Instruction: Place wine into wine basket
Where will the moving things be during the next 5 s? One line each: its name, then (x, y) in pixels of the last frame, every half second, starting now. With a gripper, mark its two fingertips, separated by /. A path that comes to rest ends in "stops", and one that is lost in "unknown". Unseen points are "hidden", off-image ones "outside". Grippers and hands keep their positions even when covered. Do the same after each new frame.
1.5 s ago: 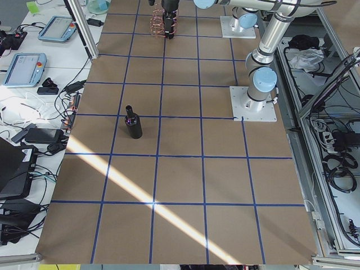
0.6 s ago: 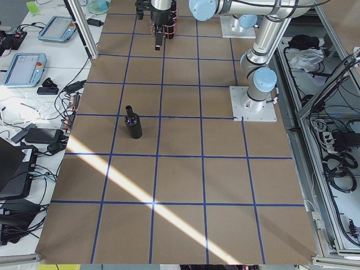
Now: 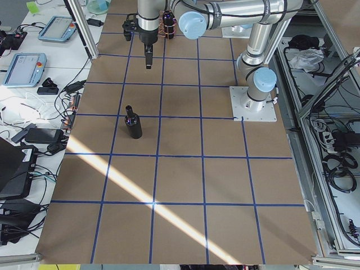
dark wine bottle: (133, 123) (133, 123) (133, 123) (133, 123) (133, 122) (134, 121) (150, 92) (169, 65) (176, 58) (178, 56) (180, 56)
left gripper: (148, 69)/(149, 65) (135, 90)/(136, 86) (121, 112)/(123, 107) (121, 115)/(122, 111) (125, 113)/(125, 110) (128, 110)/(129, 108) (146, 78)/(146, 76) (167, 51)/(167, 49) (175, 43)/(175, 41) (178, 42)/(178, 39) (178, 42)/(178, 39)

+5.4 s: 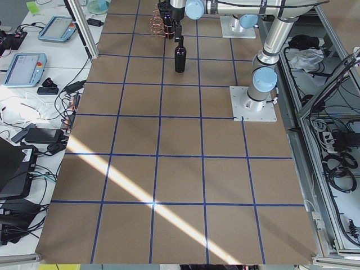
left gripper: (177, 42)/(177, 39) (171, 34)/(171, 31) stops
right gripper: outside outside outside (187, 19)/(187, 15) (186, 20)/(186, 17) (186, 23)/(186, 20) (185, 26)/(185, 23) (184, 30)/(184, 27) (182, 34)/(182, 31) (181, 38)/(181, 34) (179, 41)/(179, 37)

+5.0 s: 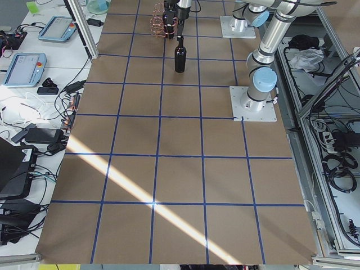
dark wine bottle: (180, 57) (180, 57) (180, 57) (180, 57) (180, 57) (180, 57) (180, 57) (180, 58) (179, 55) (182, 37) (185, 19)

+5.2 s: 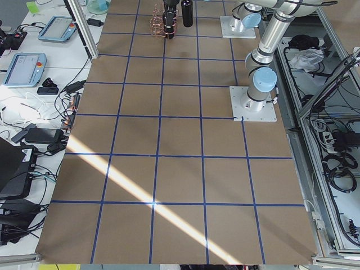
dark wine bottle: (187, 10) hidden hidden hidden hidden (169, 11) (169, 13) (169, 14) stops

